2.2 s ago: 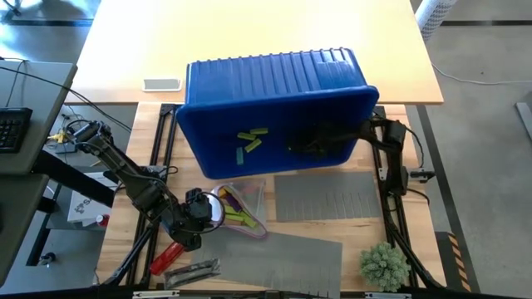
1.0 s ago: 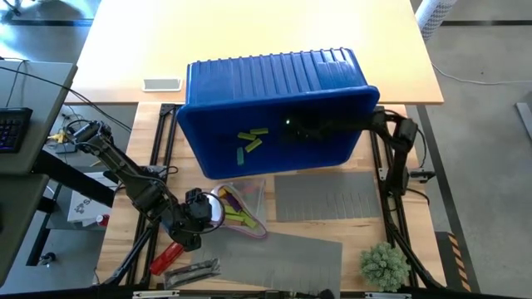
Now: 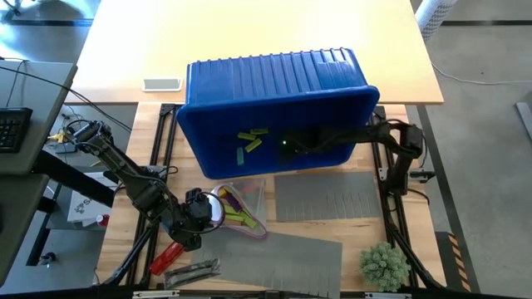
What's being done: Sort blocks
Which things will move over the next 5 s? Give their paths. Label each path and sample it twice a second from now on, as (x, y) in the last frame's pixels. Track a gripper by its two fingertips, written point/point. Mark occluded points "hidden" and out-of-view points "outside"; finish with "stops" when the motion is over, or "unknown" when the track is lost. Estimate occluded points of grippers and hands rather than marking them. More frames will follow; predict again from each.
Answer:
blue plastic bin: (277, 113) (277, 113) (275, 113) (272, 116) (271, 117) (271, 117) (271, 117) (271, 117) (271, 117) (279, 117) (292, 115)
purple block: (271, 138) (269, 137) (268, 136) (266, 140) (260, 190) (238, 214) (232, 221) stops
robot's right gripper: (284, 146)/(289, 143) (287, 155)/(287, 148) (285, 153)/(284, 148) (282, 160)/(281, 156) (271, 184)/(270, 179) (237, 226)/(238, 220) (230, 213)/(233, 201) (239, 186)/(244, 171) (237, 154)/(245, 145) (227, 151)/(236, 141) (245, 139)/(253, 129)

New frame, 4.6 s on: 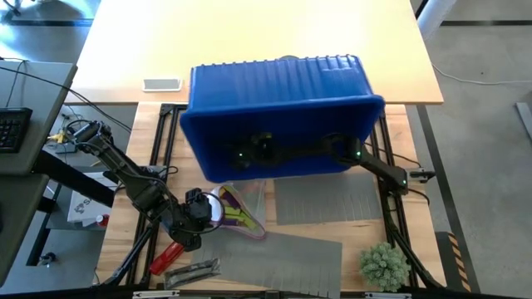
blue plastic bin: (281, 117) (294, 115) stops
teal block: hidden hidden hidden (275, 169) (278, 190) hidden hidden hidden hidden hidden (249, 223)
yellow-green block: (254, 140) hidden hidden (270, 140) stops
yellow-green block: (264, 135) hidden hidden hidden hidden (288, 138) stops
robot's left gripper: (213, 224)/(213, 226) (213, 224)/(213, 226) (213, 224)/(213, 226) (213, 224)/(213, 226) (218, 207)/(218, 209) (215, 214)/(215, 216) stops
robot's right gripper: (234, 151)/(242, 141) (249, 136)/(258, 127) (266, 141)/(277, 135) (278, 139)/(290, 134) (276, 146)/(288, 140) (266, 167)/(274, 157) (270, 195)/(280, 187) (274, 199)/(285, 192) (275, 199)/(282, 195) (280, 198)/(283, 194) (253, 230)/(255, 225)

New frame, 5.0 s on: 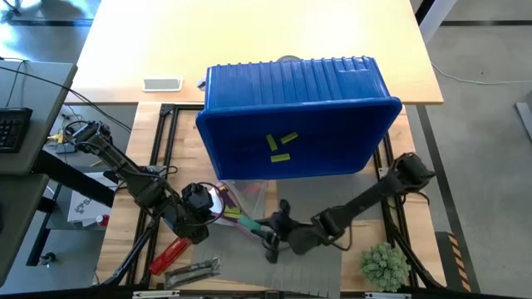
teal block: (249, 223) (238, 218) (234, 216) (230, 213) stops
robot's right gripper: (253, 230)/(255, 225) (241, 225)/(243, 221) (235, 213)/(238, 207) (238, 218)/(240, 210) (293, 183)/(298, 176) (297, 191)/(301, 185) (292, 186)/(296, 180) (295, 180)/(298, 172) (280, 175)/(280, 168) (278, 161)/(278, 155) (278, 166)/(278, 161)

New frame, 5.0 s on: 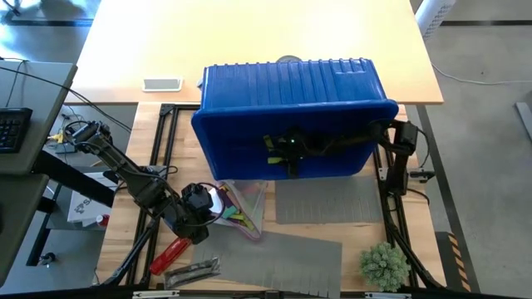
yellow-green block: (277, 159) (282, 159) (281, 190) (279, 220) (261, 233) (235, 215) (231, 208) (232, 210) (236, 214) (234, 206) (232, 205)
robot's right gripper: (278, 166)/(278, 161) (281, 162)/(281, 160) (284, 171)/(284, 169) (286, 212)/(286, 209) (261, 239)/(261, 236) (223, 219)/(223, 217) (223, 207)/(224, 199) (224, 209)/(225, 199) (237, 227)/(234, 218) (231, 207)/(229, 198) (236, 221)/(234, 212)

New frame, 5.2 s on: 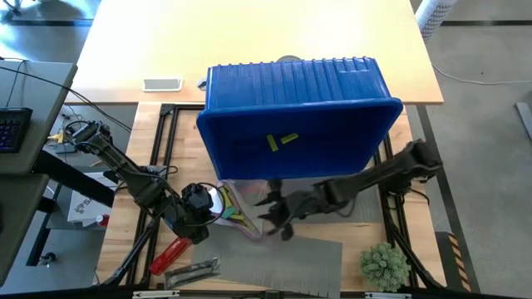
yellow-green block: (272, 143) (272, 143) (272, 143) (272, 143) (272, 143) (272, 143) (269, 142) (265, 141) (260, 159) (257, 184) (257, 208)
robot's right gripper: (252, 216)/(250, 207) (295, 188)/(295, 179) (301, 180)/(302, 172) (287, 180)/(289, 172) (276, 150)/(281, 143) (267, 146)/(275, 139) (268, 149)/(274, 144) (268, 147)/(271, 144) (259, 154)/(262, 149) (259, 186)/(260, 181) (262, 211)/(263, 205)

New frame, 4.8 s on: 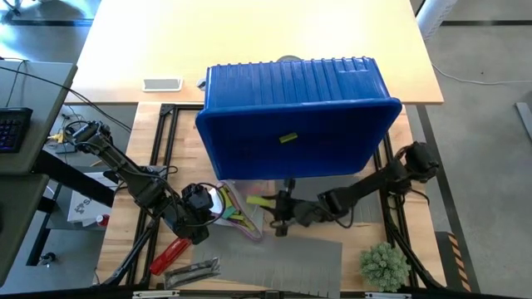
yellow-green block: (258, 201) (255, 218) (252, 234) (246, 229) (239, 219) (235, 214) (233, 216) stops
robot's right gripper: (260, 202)/(261, 197) (264, 227)/(264, 221) (262, 248)/(262, 242) (238, 216)/(240, 211) (234, 210)/(236, 206) (234, 216)/(238, 209) (249, 201)/(252, 192) (274, 162)/(279, 155) (273, 154)/(281, 146) (278, 143)/(293, 134) (281, 141)/(296, 132)

